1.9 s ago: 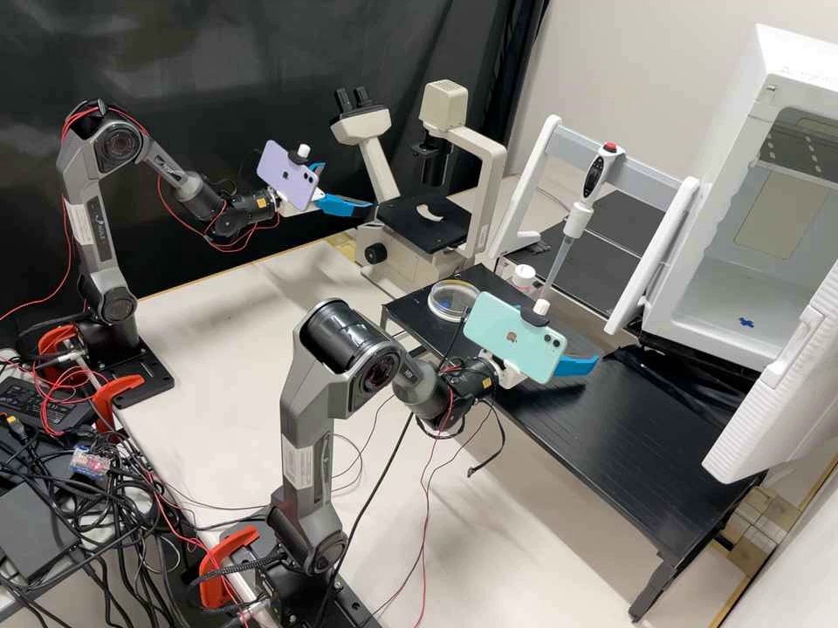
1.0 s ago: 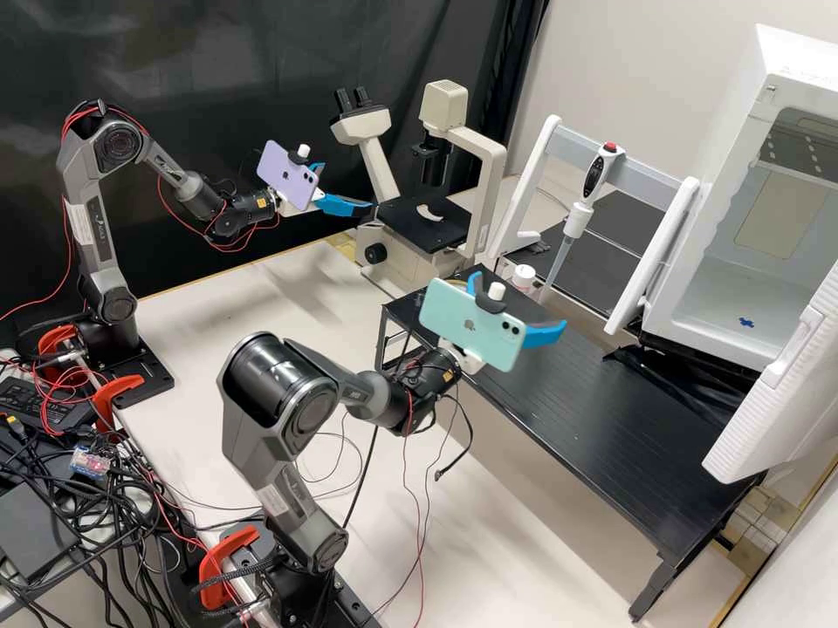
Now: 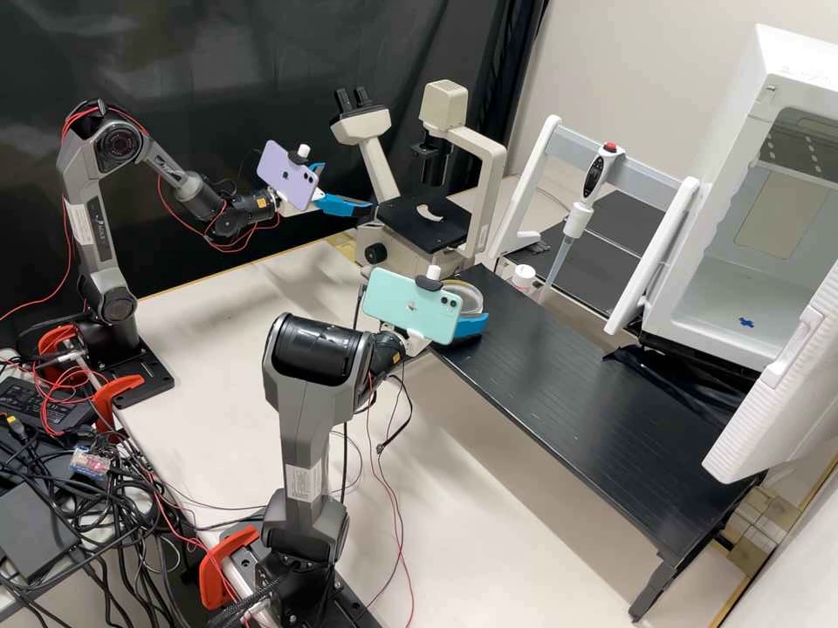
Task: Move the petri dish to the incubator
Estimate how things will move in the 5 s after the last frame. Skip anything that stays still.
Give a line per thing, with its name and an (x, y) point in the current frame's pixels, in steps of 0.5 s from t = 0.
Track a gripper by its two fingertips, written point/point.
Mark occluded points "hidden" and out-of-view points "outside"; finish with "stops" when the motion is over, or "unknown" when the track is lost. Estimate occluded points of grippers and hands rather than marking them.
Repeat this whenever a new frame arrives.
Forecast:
clear petri dish: (453, 300) (453, 300) (454, 300) (456, 300) (456, 299) (468, 305) (529, 311) (621, 336) (684, 344) (725, 338) (758, 333)
robot's right gripper: (487, 317)/(417, 284) (473, 311)/(434, 292) (476, 310)/(436, 291) (476, 311)/(436, 291) (477, 311)/(438, 292) (484, 313)/(445, 292) (546, 322)/(507, 295) (646, 358)/(606, 321) (718, 370)/(677, 333) (774, 364)/(733, 328) (786, 350)/(746, 315)

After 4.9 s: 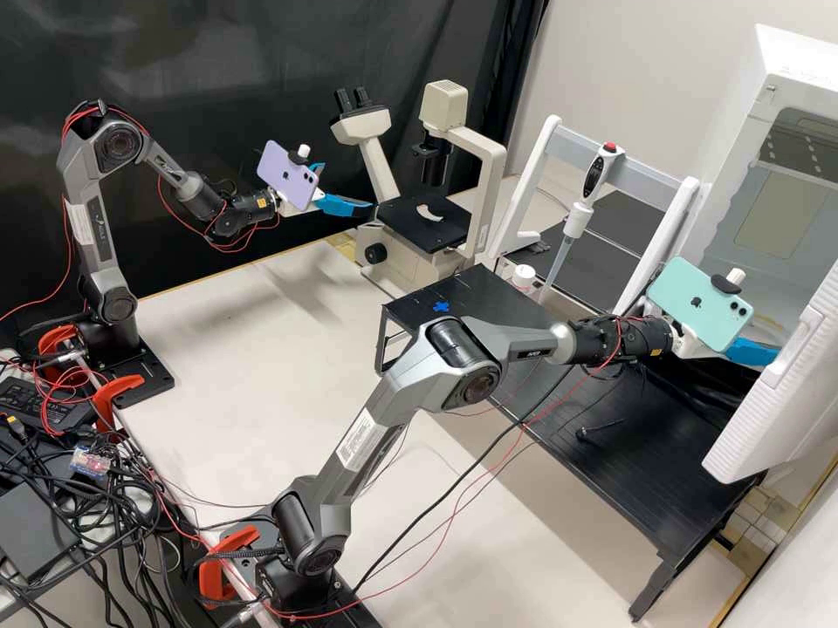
clear petri dish: (757, 334) (762, 333) (767, 333) (768, 331) (767, 328) (760, 322) (749, 314) stops
robot's right gripper: (787, 350)/(747, 316) (799, 353)/(760, 318) (799, 350)/(757, 319) (795, 349)/(754, 316) (793, 341)/(751, 309) (783, 328)/(740, 298) (778, 326)/(735, 296) (790, 339)/(718, 287) (788, 342)/(715, 292) (793, 348)/(717, 296) (793, 368)/(717, 304)

